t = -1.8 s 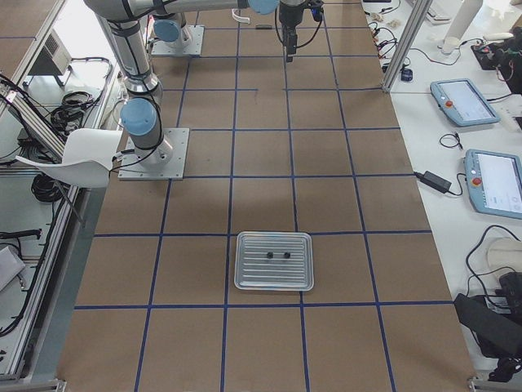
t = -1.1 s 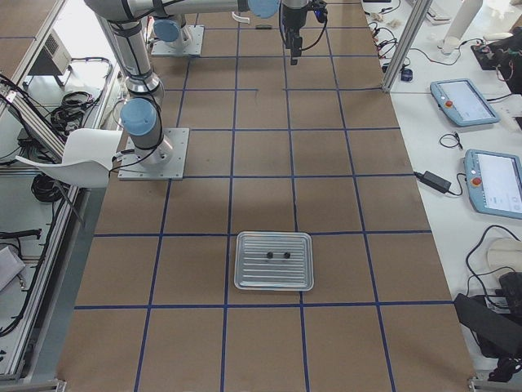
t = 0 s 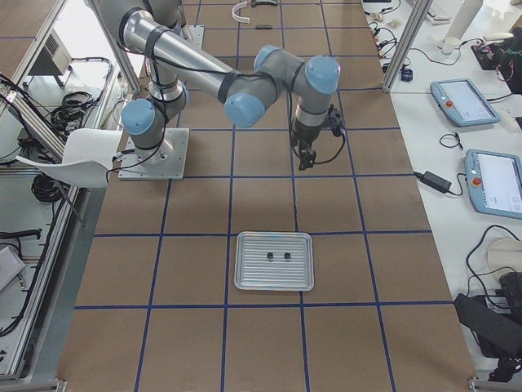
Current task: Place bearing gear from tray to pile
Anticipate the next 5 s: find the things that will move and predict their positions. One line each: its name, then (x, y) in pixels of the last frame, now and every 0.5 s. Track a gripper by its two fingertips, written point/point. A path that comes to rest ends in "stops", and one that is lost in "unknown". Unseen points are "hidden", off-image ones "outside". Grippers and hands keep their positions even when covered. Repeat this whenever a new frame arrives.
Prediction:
small black bearing gear: (270, 255) hidden hidden hidden hidden hidden hidden (307, 184) (302, 121) (297, 82) (293, 84)
robot's right gripper: (295, 148)/(302, 170) (282, 215)/(289, 238) (267, 248)/(273, 270) (265, 249)/(271, 271) (266, 251)/(272, 270) (269, 255)/(271, 262) (282, 243)/(284, 250) (307, 176)/(311, 181) (307, 98)/(309, 102) (294, 75)/(294, 79) (287, 79)/(288, 83)

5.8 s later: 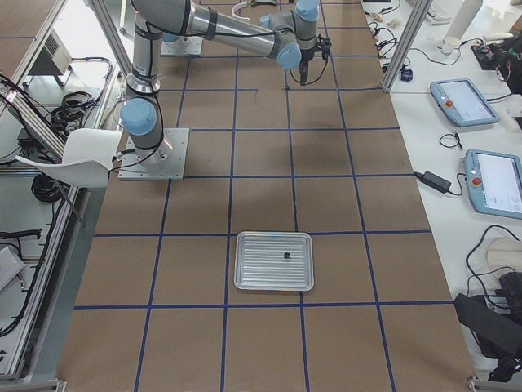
small black bearing gear: (286, 87) hidden hidden hidden hidden (291, 81) (291, 42) (280, 19) (271, 10) (267, 12) (264, 14)
small black bearing gear: (287, 256) (287, 256) (287, 256) (287, 256) (287, 256) (287, 256) hidden hidden hidden hidden (309, 170)
robot's left gripper: outside/(290, 3) (296, 37)/(300, 46) (292, 73)/(295, 85) (288, 83)/(290, 96) (288, 88)/(289, 94) (291, 80)/(291, 83) (292, 40)/(292, 43) (280, 16)/(280, 19) (268, 10)/(268, 12) (267, 11)/(267, 14) outside/(288, 5)
robot's right gripper: (302, 69)/(302, 85) (308, 80)/(311, 97) (305, 118)/(312, 138) (296, 181)/(307, 203) (287, 228)/(302, 249) (284, 243)/(297, 262) (285, 246)/(297, 264) (287, 251)/(294, 261) (287, 252)/(291, 258) (295, 224)/(298, 230) (310, 158)/(312, 163)

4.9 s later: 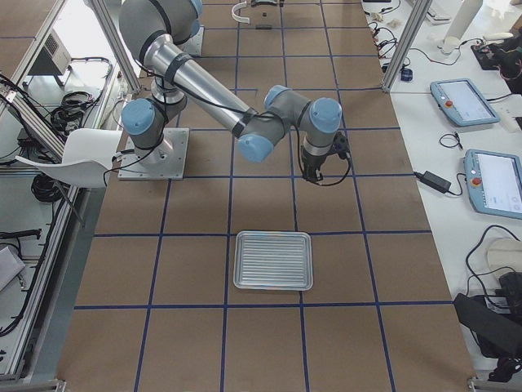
small black bearing gear: (312, 180) (300, 143) (289, 106) (283, 87) (281, 87) (281, 87) (281, 87) (281, 87) hidden hidden (286, 73)
robot's left gripper: (281, 1)/(280, 8) (302, 5)/(301, 10) (304, 24)/(305, 30) (300, 32)/(301, 38) (299, 33)/(301, 40) (291, 40)/(293, 48) (279, 64)/(282, 73) (278, 77)/(280, 87) (280, 85)/(282, 93) (280, 87)/(280, 91) (288, 60)/(288, 64)
robot's right gripper: (307, 174)/(309, 179) (309, 117)/(310, 122) (290, 86)/(290, 90) (283, 86)/(283, 90) (285, 79)/(285, 88) (298, 67)/(298, 81) (296, 46)/(298, 61) (281, 45)/(284, 60) stops

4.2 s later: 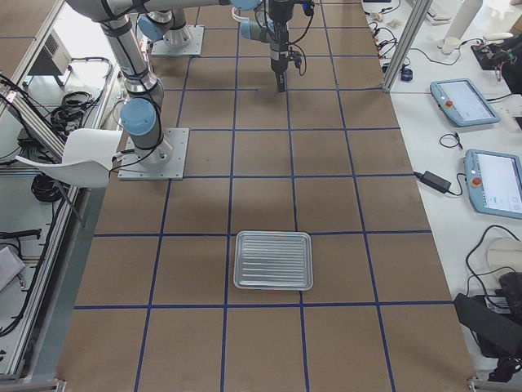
robot's left gripper: (279, 87)/(281, 93) (282, 81)/(282, 86) (288, 47)/(289, 51) (281, 23)/(281, 26) (269, 12)/(268, 15) (266, 15)/(265, 18) (266, 18)/(265, 20) (268, 15)/(267, 20) (277, 5)/(276, 13) outside/(288, 3) outside

